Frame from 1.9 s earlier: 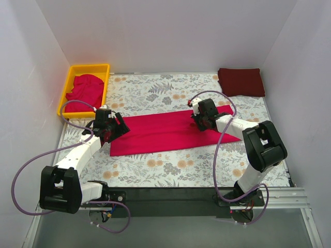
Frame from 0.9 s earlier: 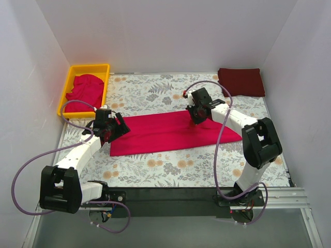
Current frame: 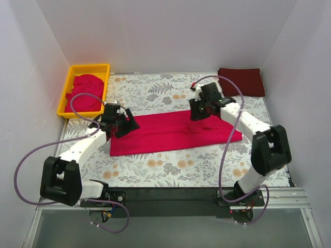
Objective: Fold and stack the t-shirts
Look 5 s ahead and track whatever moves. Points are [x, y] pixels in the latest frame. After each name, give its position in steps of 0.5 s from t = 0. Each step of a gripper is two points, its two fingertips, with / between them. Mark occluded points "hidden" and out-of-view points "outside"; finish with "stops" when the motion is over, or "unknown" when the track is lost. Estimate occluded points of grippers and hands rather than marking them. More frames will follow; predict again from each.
bright red t-shirt: [174, 132] [174, 131] [174, 131] [172, 130] [169, 130] [162, 130] [172, 137] [182, 144] [182, 144] [182, 142] [182, 135]
robot's left gripper: [128, 133]/[140, 127] [189, 125]/[191, 124] [190, 125]/[191, 124] [183, 123]/[188, 121] [155, 110]/[164, 109] [133, 130]/[142, 129] [155, 156]/[164, 152] [169, 158]/[183, 151] [129, 127]/[145, 119] [123, 129]/[139, 122] [126, 131]/[142, 125]
robot's right gripper: [191, 119]/[196, 117] [210, 117]/[213, 118] [215, 117]/[217, 118] [219, 111]/[221, 112] [209, 126]/[213, 127] [210, 123]/[214, 124] [197, 93]/[200, 93] [200, 96]/[204, 96] [188, 115]/[192, 115] [183, 104]/[187, 103] [187, 94]/[191, 94]

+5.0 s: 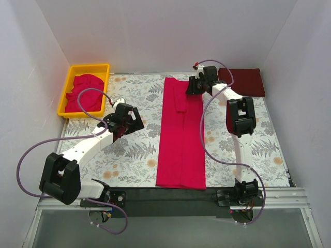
bright red t-shirt: [182, 135] [182, 135] [182, 135] [182, 135] [182, 135] [182, 135] [182, 135] [182, 137] [183, 123] [183, 117] [183, 115]
robot's left gripper: [126, 131]/[141, 125] [142, 155]/[159, 152] [149, 180]/[164, 179] [149, 181]/[164, 179] [151, 182]/[165, 181] [154, 183]/[161, 182] [156, 183]/[158, 183] [158, 186]/[159, 185] [161, 139]/[162, 139] [159, 120]/[160, 120] [160, 120]/[161, 120]
robot's right gripper: [186, 93]/[190, 92] [198, 131]/[205, 130] [202, 175]/[209, 174] [201, 183]/[208, 183] [203, 187]/[205, 187] [205, 186]/[205, 186] [206, 186]/[206, 186] [206, 180]/[206, 180] [210, 136]/[210, 136] [207, 121]/[207, 121] [207, 117]/[207, 117]

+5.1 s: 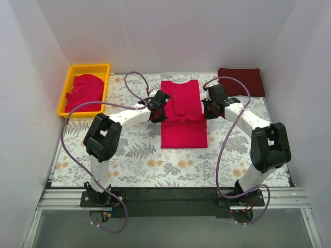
bright red t-shirt: [183, 115] [183, 115] [183, 115] [183, 115] [183, 115] [179, 122] stops
robot's left gripper: [160, 120]/[161, 120] [160, 117]/[161, 117] [155, 120]/[163, 118] [172, 130]/[175, 130] [172, 142]/[173, 142] [168, 152]/[170, 151] [159, 128]/[161, 127] [158, 121]/[160, 120] [159, 122]/[162, 121] [161, 154]/[163, 153] [154, 155]/[158, 153]
robot's right gripper: [207, 117]/[207, 117] [206, 118]/[206, 118] [203, 117]/[208, 116] [193, 124]/[193, 124] [188, 122]/[188, 122] [189, 102]/[190, 102] [189, 118]/[190, 118] [193, 120]/[194, 120] [196, 122]/[196, 123] [195, 153]/[195, 153] [199, 152]/[199, 152]

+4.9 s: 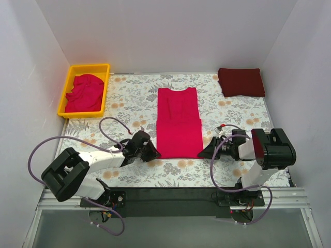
bright red t-shirt: [179, 124] [179, 124] [179, 124] [179, 124] [179, 124] [179, 124] [177, 128] [175, 133] [175, 146] [175, 142] [174, 134]
robot's left gripper: [159, 156]/[161, 154] [151, 155]/[162, 150] [151, 157]/[161, 155] [154, 158]/[162, 156] [161, 157]/[162, 157] [161, 157]/[162, 157] [161, 158]/[162, 158] [160, 161]/[161, 161] [157, 191]/[159, 191] [155, 163]/[156, 163] [151, 141]/[152, 140]
robot's right gripper: [198, 154]/[198, 154] [204, 144]/[208, 145] [204, 156]/[213, 156] [203, 158]/[213, 157] [200, 156]/[210, 155] [200, 155]/[207, 154] [200, 156]/[205, 155] [200, 156]/[200, 156] [207, 180]/[207, 180] [203, 154]/[203, 154] [199, 130]/[199, 130]

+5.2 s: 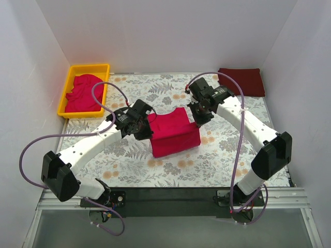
bright red t-shirt: [173, 133] [172, 131] [171, 130] [171, 130] [171, 130] [170, 129] [170, 129] [170, 129] [169, 127] stops
robot's left gripper: [150, 137]/[151, 136] [146, 126]/[147, 126] [148, 126]/[149, 125] [147, 125]/[148, 125] [145, 125]/[147, 125] [144, 127]/[145, 126] [137, 127]/[147, 122] [148, 127]/[155, 124] [145, 115]/[150, 112] [143, 113]/[152, 107] [151, 136]/[158, 132]
robot's right gripper: [198, 126]/[198, 126] [191, 114]/[191, 114] [190, 117]/[190, 117] [189, 117]/[189, 117] [188, 115]/[188, 115] [186, 115]/[186, 115] [189, 114]/[192, 113] [177, 118]/[180, 118] [176, 110]/[178, 110] [184, 109]/[185, 110] [180, 129]/[181, 129]

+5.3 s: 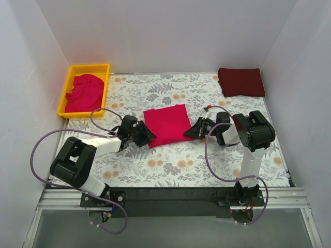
robot's left gripper: [151, 141]/[156, 137] [135, 128]/[147, 120] [118, 129]/[134, 122] [118, 131]/[135, 124] [125, 131]/[142, 128] [154, 131]/[170, 135] [183, 134]/[192, 143] [187, 133]/[192, 140] [187, 137]/[188, 138] stops
robot's right gripper: [184, 133]/[184, 134] [176, 127]/[177, 127] [161, 138]/[162, 139] [167, 128]/[168, 129] [178, 132]/[179, 133] [203, 116]/[210, 118] [218, 128]/[232, 133] [215, 135]/[228, 140] [210, 135]/[221, 140] [192, 129]/[199, 136] [181, 130]/[184, 132]

